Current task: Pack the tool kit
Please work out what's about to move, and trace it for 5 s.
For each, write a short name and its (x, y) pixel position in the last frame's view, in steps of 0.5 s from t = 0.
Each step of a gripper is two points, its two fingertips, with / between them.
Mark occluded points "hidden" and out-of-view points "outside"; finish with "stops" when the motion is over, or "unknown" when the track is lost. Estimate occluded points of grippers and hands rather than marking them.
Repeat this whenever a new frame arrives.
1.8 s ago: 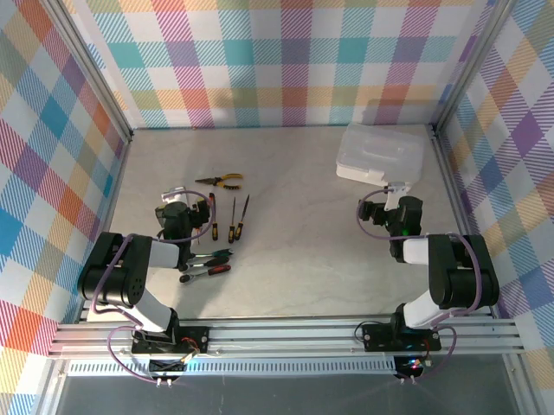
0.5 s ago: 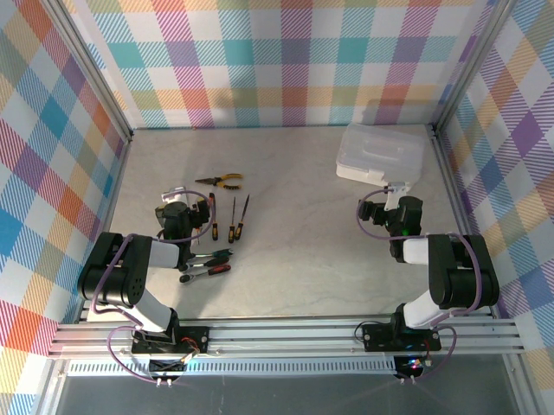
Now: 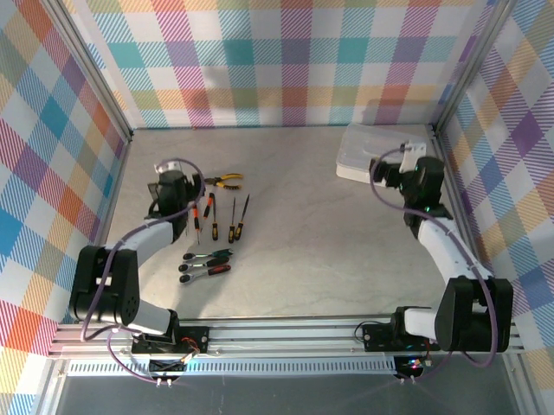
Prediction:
clear plastic toolbox: (380, 157) (380, 157) (380, 157) (372, 160) (363, 162) (359, 166) (349, 183) (336, 202) (334, 202) stops
robot's left gripper: (163, 183)/(193, 176) (181, 169)/(212, 168) (202, 176)/(231, 181) (209, 180)/(237, 186) (220, 186)/(247, 193) (227, 191)/(253, 199) (233, 192)/(259, 201) (254, 199)/(277, 209) stops
robot's right gripper: (377, 160)/(409, 159) (397, 133)/(427, 136) (393, 150)/(420, 154) (370, 166)/(398, 170) (368, 152)/(397, 153) (364, 136)/(388, 135) (355, 178)/(378, 180) (341, 190)/(368, 190) (333, 191)/(357, 186) (334, 192)/(349, 189) (334, 190)/(348, 191)

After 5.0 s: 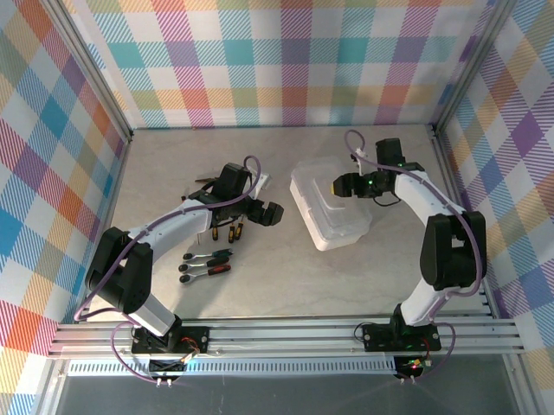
clear plastic toolbox: (331, 203) (319, 207) stops
robot's left gripper: (256, 202)/(280, 213) (255, 203)/(279, 214) (255, 203)/(279, 214) (256, 203)/(279, 214) (256, 203)/(279, 214) (256, 203)/(279, 214) (255, 202)/(279, 212) (261, 186)/(286, 194) (289, 184)/(307, 181) (306, 195)/(324, 189) (300, 196)/(321, 188)
robot's right gripper: (334, 190)/(348, 190) (333, 197)/(340, 204) (334, 195)/(338, 204) (334, 196)/(338, 204) (334, 197)/(340, 206) (338, 200)/(349, 210) (341, 197)/(357, 206) (349, 183)/(368, 191) (330, 177)/(347, 180) (323, 184)/(336, 186) (322, 184)/(333, 186)

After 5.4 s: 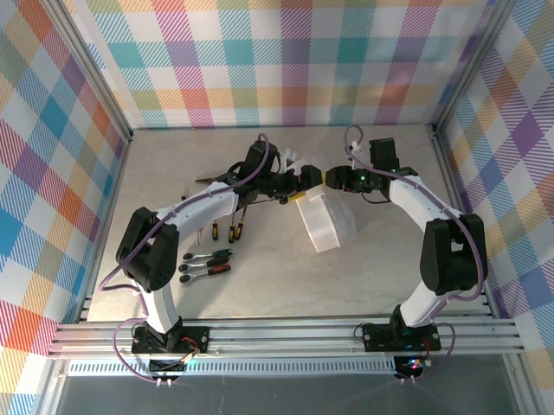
clear plastic toolbox: (321, 202) (321, 198) (320, 194) (317, 194) (316, 193) (321, 194) (337, 204) (351, 201) (351, 201) (343, 197) (340, 197)
robot's left gripper: (305, 194)/(324, 183) (307, 190)/(325, 177) (308, 185)/(323, 172) (311, 182)/(324, 173) (301, 186)/(311, 181) (299, 191)/(308, 184) (283, 211)/(299, 202) (262, 196)/(286, 194) (257, 203)/(282, 203) stops
robot's right gripper: (323, 181)/(332, 182) (321, 175)/(328, 175) (322, 171)/(328, 172) (320, 172)/(325, 172) (313, 172)/(317, 172) (313, 174)/(318, 175) (311, 192)/(329, 192) (326, 192)/(355, 188) (354, 186)/(385, 184) (345, 187)/(373, 187) (336, 187)/(363, 188)

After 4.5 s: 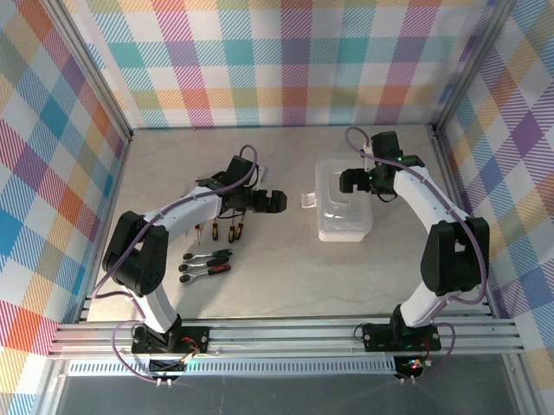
clear plastic toolbox: (343, 197) (340, 197) (338, 197) (334, 199) (329, 202) (325, 201) (324, 200) (324, 198) (325, 195) (328, 196) (330, 197)
robot's left gripper: (257, 204)/(283, 205) (257, 205)/(283, 206) (257, 206)/(283, 207) (258, 206)/(283, 207) (259, 207)/(284, 208) (266, 199)/(290, 201) (296, 182)/(315, 185) (306, 176)/(324, 177) (319, 165)/(336, 165) (328, 153)/(344, 153) (329, 154)/(344, 154)
robot's right gripper: (345, 187)/(373, 187) (337, 187)/(363, 188) (336, 190)/(360, 192) (337, 190)/(357, 191) (331, 193)/(349, 195) (335, 189)/(347, 195) (335, 188)/(345, 194) (334, 187)/(347, 195) (349, 168)/(372, 170) (328, 196)/(357, 187) (329, 196)/(360, 187)

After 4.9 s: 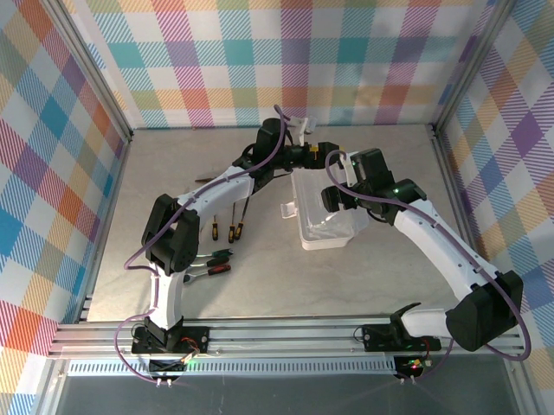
robot's left gripper: (328, 154)/(344, 154) (321, 155)/(337, 155) (283, 148)/(300, 146) (310, 167)/(325, 163) (323, 160)/(336, 154) (326, 154)/(339, 148) (329, 151)/(341, 146) (297, 182)/(314, 178) (291, 190)/(310, 186) stops

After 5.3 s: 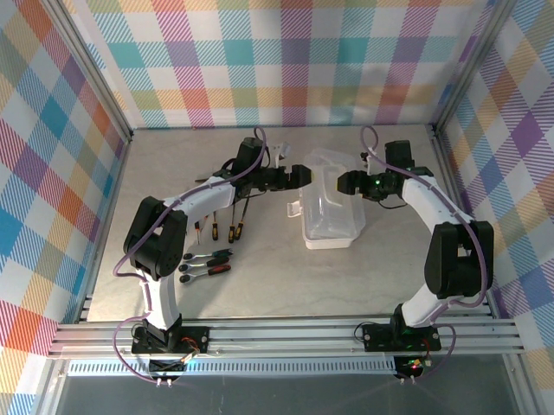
clear plastic toolbox: (332, 200) (328, 198) (327, 197) (328, 197) (328, 196) (319, 195) (319, 195) (320, 195) (321, 196) (323, 199) (326, 202)
robot's left gripper: (294, 181)/(312, 178) (302, 169)/(319, 165) (302, 171)/(320, 168) (305, 171)/(323, 168) (314, 170)/(331, 165) (330, 159)/(345, 155) (336, 157)/(351, 153) (337, 156)/(352, 151) (335, 160)/(351, 156) (301, 151)/(320, 151) (261, 200)/(286, 200)
robot's right gripper: (337, 187)/(352, 191) (336, 185)/(350, 190) (337, 185)/(350, 190) (337, 185)/(350, 190) (336, 183)/(352, 189) (349, 169)/(374, 172) (338, 186)/(368, 180) (330, 192)/(360, 182) (333, 190)/(356, 183) (338, 188)/(357, 183) (347, 186)/(365, 182)

